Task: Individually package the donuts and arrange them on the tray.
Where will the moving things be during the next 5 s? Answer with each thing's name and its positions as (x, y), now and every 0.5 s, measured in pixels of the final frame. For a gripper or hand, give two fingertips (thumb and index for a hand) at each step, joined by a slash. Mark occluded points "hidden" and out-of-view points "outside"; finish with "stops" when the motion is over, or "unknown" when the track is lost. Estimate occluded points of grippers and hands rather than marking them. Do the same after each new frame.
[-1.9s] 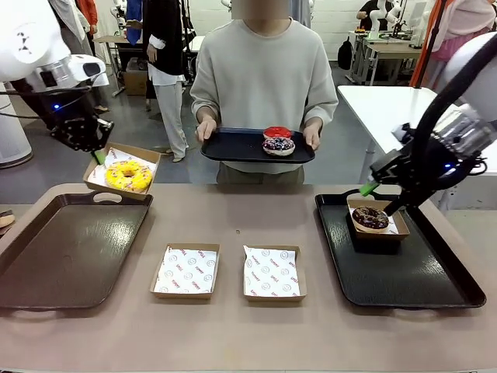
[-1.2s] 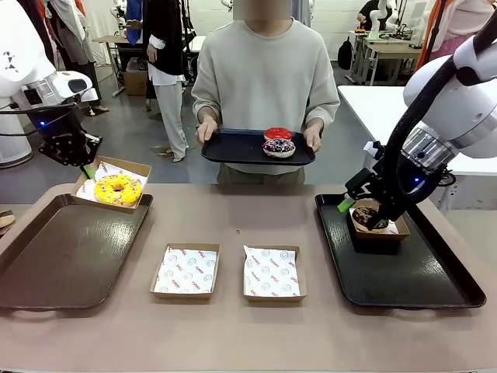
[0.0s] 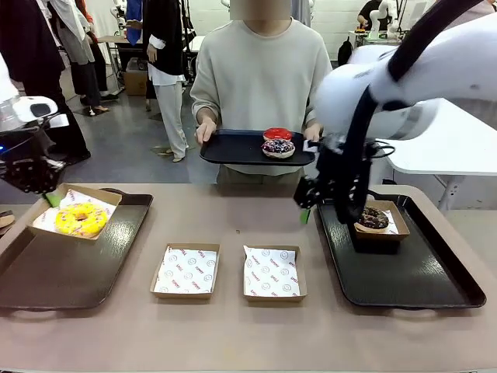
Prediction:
yellow frosted donut: (81, 220) (75, 221) (84, 210) (84, 210) (88, 209) (94, 207) (101, 207) (107, 210) (108, 213) (107, 215) (106, 216)
paper-lined cardboard box: (75, 213) (69, 214) (78, 203) (79, 203) (82, 202) (88, 202) (95, 203) (101, 206) (102, 208) (101, 211) (101, 213)
robot's left gripper: (55, 205)/(54, 205) (46, 206)/(46, 206) (58, 194)/(57, 194) (59, 194)/(58, 194) (59, 195)/(58, 195) (67, 198)/(66, 198) (75, 197)/(74, 197) (83, 199)/(83, 199) (83, 200)/(83, 200) (93, 202)/(73, 202) (95, 200)/(73, 201)
robot's right gripper: (338, 223)/(302, 223) (319, 245)/(285, 251) (319, 249)/(283, 255) (322, 251)/(286, 257) (322, 252)/(285, 257) (328, 264)/(288, 266) (326, 266)/(286, 267) (322, 272)/(283, 271) (313, 272)/(286, 271) (304, 272)/(293, 271) (300, 272)/(297, 272)

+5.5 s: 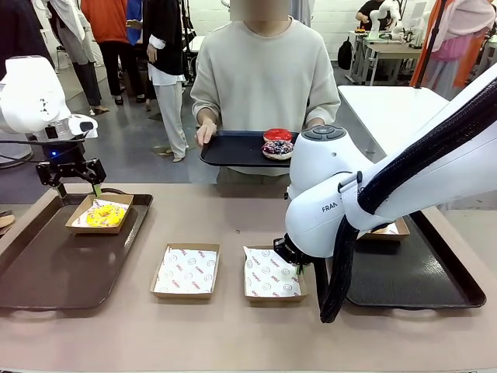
paper-lined cardboard box: (274, 273) (275, 254) (282, 214) (284, 188) (279, 185) (273, 182) (270, 180) (270, 182) (270, 182) (273, 181) (309, 181)
red glazed donut: (277, 137) (277, 136) (275, 134) (272, 133) (265, 130) (259, 127) (260, 146) (267, 175) (268, 182) (271, 180) (304, 181)
white-drizzled sprinkle donut: (278, 150) (277, 149) (276, 147) (275, 147) (274, 148) (273, 149) (273, 150) (274, 151) (270, 152) (264, 153) (262, 151)
small black serving tray: (258, 148) (257, 148) (256, 147) (254, 147) (254, 148) (253, 149) (253, 150) (254, 151) (251, 152) (244, 154) (241, 152)
hand on the left: (206, 142)/(201, 146) (205, 142)/(201, 145) (208, 135)/(197, 145) (217, 129)/(203, 143) (236, 125)/(222, 138) (255, 121)/(242, 132) (272, 137)/(264, 149) (281, 160)/(276, 174) (228, 151)/(220, 167) (191, 146)/(184, 155) (191, 145)/(186, 149)
hand on the right: (310, 147)/(315, 152) outside outside (306, 142)/(311, 148) outside outside outside outside outside outside (293, 148)/(299, 152)
robot's left gripper: (97, 195)/(65, 196) (88, 177)/(58, 191) (11, 158)/(7, 192) outside outside outside outside outside outside outside (19, 173)/(5, 205)
robot's right gripper: (299, 271)/(298, 271) (302, 248)/(302, 248) (315, 195)/(315, 195) (307, 181)/(306, 181) (296, 178)/(295, 178) (294, 177)/(294, 177) (294, 175)/(294, 175) (295, 175)/(294, 175) (294, 175)/(294, 175) (295, 175)/(294, 175) (328, 171)/(327, 171)

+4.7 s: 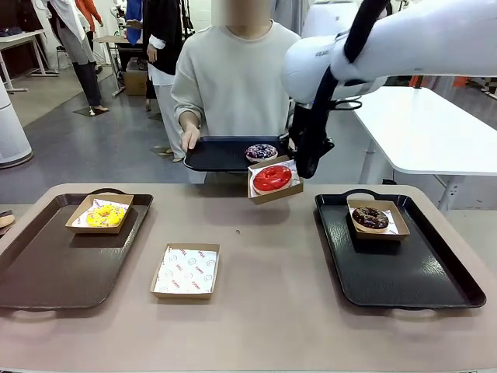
paper-lined cardboard box: (275, 180) (332, 182) (370, 206) (379, 221) (379, 222) (379, 222) (379, 222) (379, 222) (380, 226) (383, 236) (381, 247)
red glazed donut: (273, 180) (325, 183) (363, 207) (372, 223) (372, 224) (372, 224) (372, 224) (372, 224) (373, 228) (376, 240) (374, 251)
white-drizzled sprinkle donut: (262, 153) (262, 149) (273, 147) stops
small black serving tray: (241, 154) (241, 150) (253, 148) stops
hand on the left: (191, 148)/(186, 152) (192, 144)/(186, 148) (201, 142)/(196, 146) (207, 144)/(201, 148) (205, 142)/(200, 146) (205, 141)/(200, 145) (208, 143)/(200, 146) stops
hand on the right: outside (293, 148)/(299, 152) (304, 145)/(310, 149) (309, 147)/(315, 152) stops
robot's left gripper: outside (48, 172)/(27, 200) (105, 188)/(75, 205) (135, 209)/(101, 220) (154, 231)/(118, 235) (171, 247)/(134, 248) (171, 253)/(134, 253) (171, 252)/(134, 252) (172, 251)/(135, 252) (177, 255)/(140, 255) (186, 256)/(149, 256)
robot's right gripper: (299, 172)/(299, 172) (357, 177)/(357, 177) (396, 201)/(396, 201) (403, 215)/(402, 214) (402, 216)/(402, 216) (402, 216)/(402, 216) (402, 216)/(402, 216) (402, 216)/(402, 216) (402, 219)/(402, 219) (409, 234)/(408, 233) (406, 244)/(405, 243)

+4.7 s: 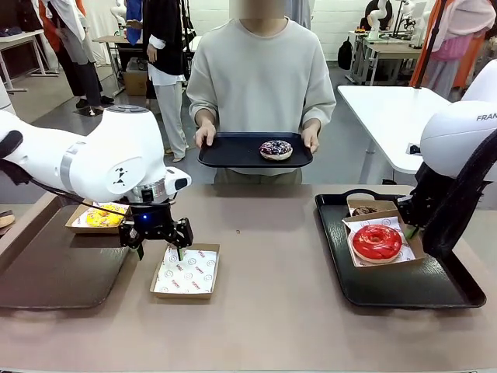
paper-lined cardboard box: (384, 239) (380, 252) (378, 260) (377, 264) (377, 265) stops
paper-lined cardboard box: (186, 271) (186, 271) (186, 271) (186, 271) (186, 271) (186, 271) (186, 271) (186, 271) (187, 271) (188, 270) (197, 243)
red glazed donut: (377, 244) (373, 255) (371, 263) (369, 266) (370, 268) stops
robot's left gripper: (181, 258)/(144, 257) (186, 256)/(149, 255) (186, 256)/(149, 256) (185, 258)/(148, 258) (184, 260)/(148, 259) (184, 260)/(147, 259) (179, 262)/(152, 261) (175, 262)/(159, 262) (170, 263)/(165, 263) (168, 262)/(167, 262) (172, 235)/(172, 235)
robot's right gripper: (408, 236)/(408, 236) (404, 250)/(403, 250) (402, 256)/(401, 256) (400, 263)/(400, 263) (400, 262)/(400, 262) (401, 260)/(401, 260) (408, 260)/(394, 258) (412, 261)/(391, 258) (423, 259)/(383, 253) (421, 258)/(382, 251) (436, 224)/(403, 203)

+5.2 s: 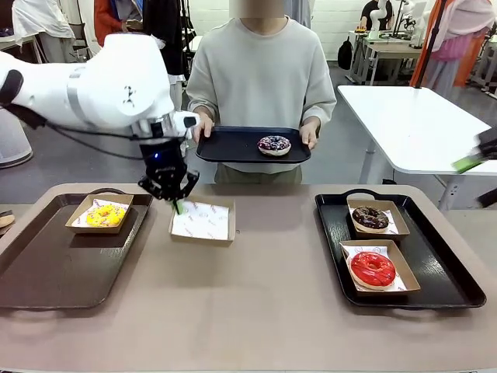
paper-lined cardboard box: (203, 220) (221, 185) stops
white-drizzled sprinkle donut: (274, 145) (272, 145) (267, 142) (261, 140) (235, 171) (228, 184) stops
small black serving tray: (254, 145) (251, 145) (250, 146) (249, 146) (253, 147) (256, 148) (252, 148) (245, 151) (244, 148) (254, 146) (281, 138)
hand on the left: (207, 136)/(197, 142) (224, 125)/(211, 134) (246, 128)/(235, 135) (267, 130)/(258, 136) (254, 165)/(240, 166) (241, 174)/(227, 179) (206, 148)/(199, 152) (193, 144)/(188, 148) (192, 142)/(187, 146) (203, 141)/(198, 145) (230, 135)/(228, 145)
hand on the right: (305, 143)/(311, 148) (303, 143)/(309, 148) (303, 143)/(309, 148) (302, 143)/(308, 148) (305, 143)/(311, 148) (307, 144)/(313, 149) (302, 144)/(308, 150) (295, 148)/(301, 152) (294, 146)/(300, 151) (302, 141)/(308, 145) (325, 131)/(332, 134)
robot's left gripper: (178, 214)/(178, 214) (197, 179)/(197, 180) stops
robot's right gripper: (476, 204)/(451, 173) outside outside outside stops

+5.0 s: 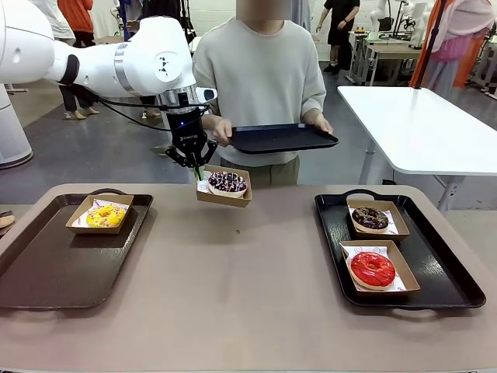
paper-lined cardboard box: (224, 186) (217, 182) (171, 207) (126, 232) (115, 239) (109, 241) (81, 245) (59, 251) (68, 259) (75, 262) (80, 263)
white-drizzled sprinkle donut: (228, 184) (222, 181) (179, 206) (135, 231) (126, 238) (120, 240) (92, 245) (70, 253) (78, 260) (85, 262) (89, 263)
small black serving tray: (281, 138) (315, 131) (337, 126) (360, 121) (386, 124) (410, 128) (423, 135) (428, 140) stops
hand on the left: (230, 135)/(228, 145) (271, 132)/(271, 140) (310, 131)/(311, 138) (349, 131)/(350, 136) (385, 133)/(391, 139) (417, 137)/(427, 144) (435, 144)/(441, 150) (440, 147)/(445, 154) stops
hand on the right: (325, 131)/(332, 134) (342, 117)/(350, 120) (347, 112)/(358, 113) (352, 107)/(365, 107) (364, 109)/(377, 108) (378, 113)/(391, 113) (392, 119)/(404, 120) (399, 124)/(409, 125) stops
robot's left gripper: (201, 179)/(200, 179) (193, 174)/(193, 174) (131, 181)/(130, 181) (99, 221)/(98, 221) (93, 228)/(92, 229) (93, 228)/(92, 228) (66, 234)/(66, 235) (36, 238)/(35, 238) (46, 246)/(45, 246) (67, 247)/(54, 247) (75, 244)/(46, 245)

